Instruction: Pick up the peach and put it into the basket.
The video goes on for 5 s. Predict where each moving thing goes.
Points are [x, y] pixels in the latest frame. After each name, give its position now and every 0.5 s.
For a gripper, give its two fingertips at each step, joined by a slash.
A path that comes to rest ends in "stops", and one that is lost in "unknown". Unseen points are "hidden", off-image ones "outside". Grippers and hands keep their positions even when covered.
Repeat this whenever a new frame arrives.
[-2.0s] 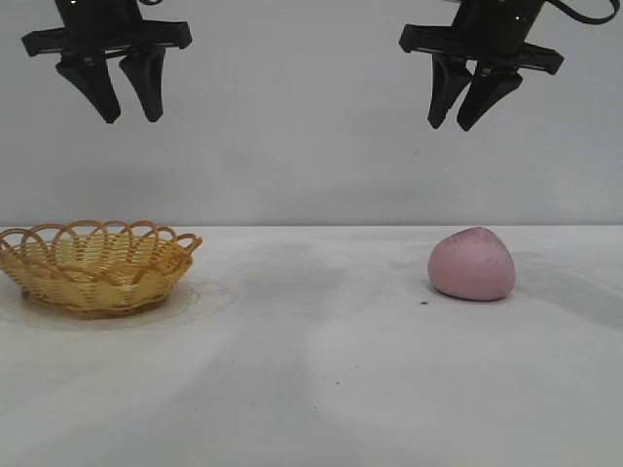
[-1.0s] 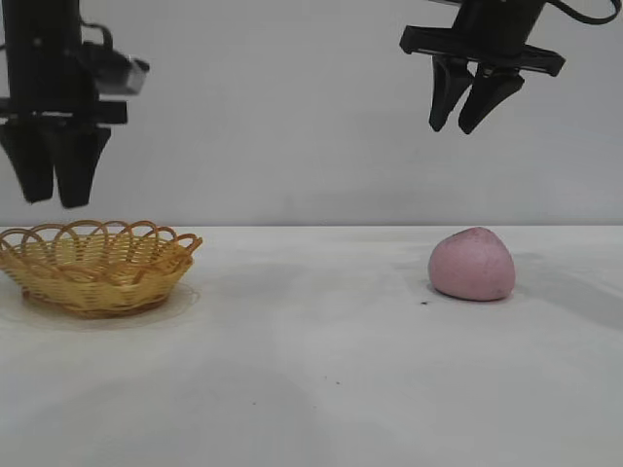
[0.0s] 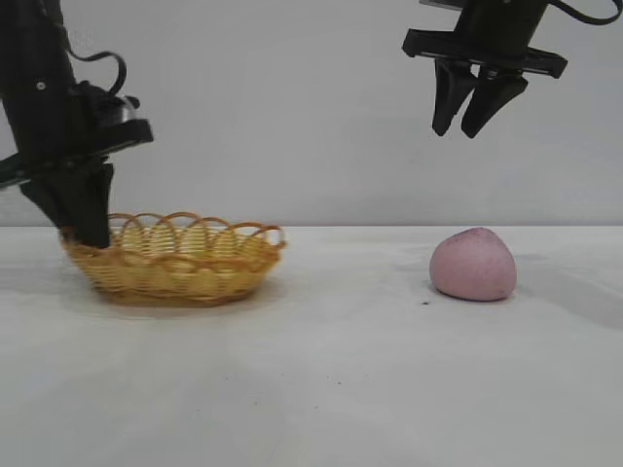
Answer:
yellow wicker basket: [174, 260] [269, 278] [296, 284] stops
pink peach: [471, 266] [471, 266] [471, 266] [471, 266] [471, 266] [471, 266] [471, 266] [471, 266] [471, 266] [472, 273] [400, 181]
left gripper: [87, 244]/[99, 246] [161, 270]/[178, 266] [141, 274]/[196, 250] [51, 199]/[115, 185] outside outside outside outside outside outside outside
right gripper: [439, 134]/[469, 136] [440, 135]/[470, 137] [440, 136]/[471, 138] [440, 136]/[471, 138] [438, 136]/[469, 139] [432, 135]/[464, 139] [430, 134]/[462, 139] [431, 138]/[462, 143] [455, 165]/[488, 171] [472, 251]/[494, 254] [406, 153]/[420, 152]

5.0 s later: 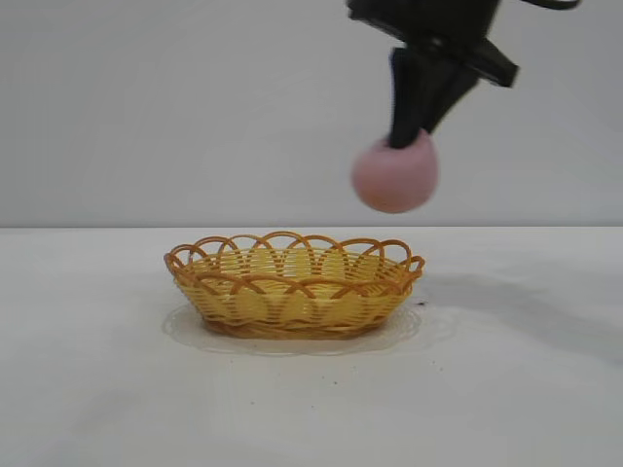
pink peach: [394, 173] [299, 243] [304, 269] stops
right gripper: [400, 145]/[414, 143] [292, 214]/[307, 212] [277, 219]/[324, 224] [423, 138]/[468, 145] [542, 176]/[591, 182] [566, 89]/[617, 96] outside outside outside outside outside

